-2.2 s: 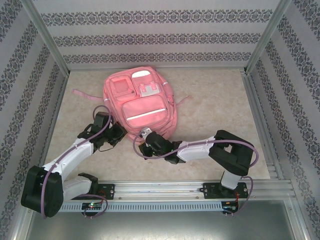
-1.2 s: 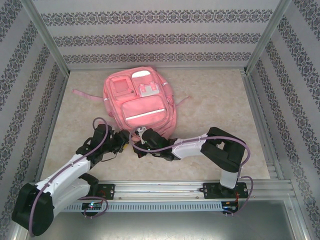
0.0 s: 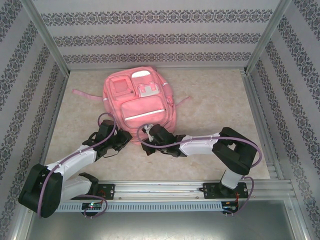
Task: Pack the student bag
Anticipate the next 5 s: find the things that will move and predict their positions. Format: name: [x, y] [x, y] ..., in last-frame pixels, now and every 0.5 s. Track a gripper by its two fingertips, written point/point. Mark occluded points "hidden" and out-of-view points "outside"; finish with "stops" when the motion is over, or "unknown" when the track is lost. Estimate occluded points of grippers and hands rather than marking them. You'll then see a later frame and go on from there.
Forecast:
robot's left gripper: [130, 138]/[131, 137] [119, 135]/[122, 132] [115, 140]/[120, 134] [122, 139]/[126, 135] [124, 137]/[125, 135] [125, 137]/[126, 135] [122, 136]/[123, 135] [111, 132]/[115, 126] [122, 136]/[126, 131] [122, 137]/[125, 131] [122, 141]/[125, 135]
robot's right gripper: [143, 144]/[144, 144] [137, 145]/[137, 144] [130, 143]/[130, 143] [131, 143]/[131, 143] [135, 144]/[136, 144] [141, 144]/[142, 144] [143, 144]/[143, 144] [130, 142]/[131, 142] stops

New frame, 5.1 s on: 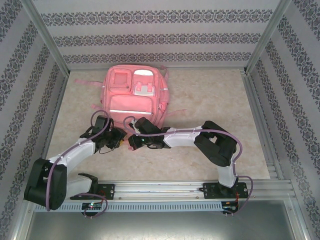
pink backpack: [134, 102] [135, 102] [140, 104] [146, 106] [144, 107] stops
robot's left gripper: [123, 140]/[126, 135] [126, 136]/[126, 136] [133, 135]/[133, 135] [147, 141]/[147, 141] [133, 144]/[133, 144] [119, 140]/[124, 135] [119, 146]/[124, 140] [123, 144]/[126, 140] [124, 141]/[125, 141] stops
robot's right gripper: [130, 141]/[131, 141] [137, 143]/[137, 143] [148, 143]/[149, 143] [161, 148]/[161, 147] [148, 156]/[148, 156] [135, 152]/[135, 152] [134, 151]/[134, 151] [134, 151]/[134, 151] [136, 152]/[137, 151] [142, 151]/[142, 151] [147, 151]/[148, 151]

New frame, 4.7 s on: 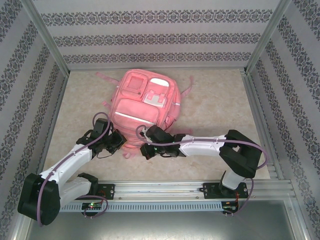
robot's left gripper: [125, 141]/[125, 141] [122, 140]/[123, 139] [123, 138]/[127, 133] [125, 142]/[131, 136] [129, 142]/[130, 140] [126, 138]/[126, 138] [118, 135]/[118, 135] [119, 138]/[123, 133] [125, 140]/[128, 135] [126, 137]/[126, 137] [124, 137]/[124, 136]
robot's right gripper: [142, 151]/[143, 151] [148, 151]/[149, 150] [144, 150]/[144, 150] [142, 149]/[143, 149] [142, 149]/[143, 149] [146, 147]/[147, 147] [152, 143]/[152, 143] [145, 140]/[146, 140] [145, 140]/[145, 140] [147, 141]/[148, 141] [154, 138]/[154, 138]

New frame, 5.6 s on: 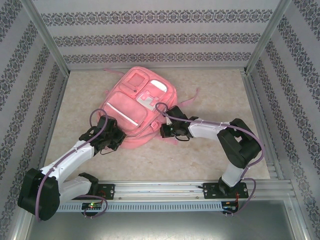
pink backpack: [138, 106] [139, 106] [146, 108] [153, 110] [154, 111] stops
robot's left gripper: [124, 137]/[124, 137] [128, 137]/[128, 137] [150, 141]/[150, 140] [168, 143]/[171, 140] [157, 139]/[170, 134] [128, 123]/[145, 124] [92, 125]/[110, 121] [87, 124]/[105, 121] [91, 110]/[108, 108] [89, 120]/[106, 118] [88, 117]/[105, 115]
robot's right gripper: [162, 132]/[163, 132] [163, 130]/[168, 130] [171, 130]/[175, 132] [174, 131]/[176, 133] [176, 133]/[176, 133] [177, 128]/[188, 133] [201, 109]/[219, 111] [210, 116]/[228, 117] [210, 109]/[227, 110] [207, 108]/[224, 109] [207, 109]/[224, 109]

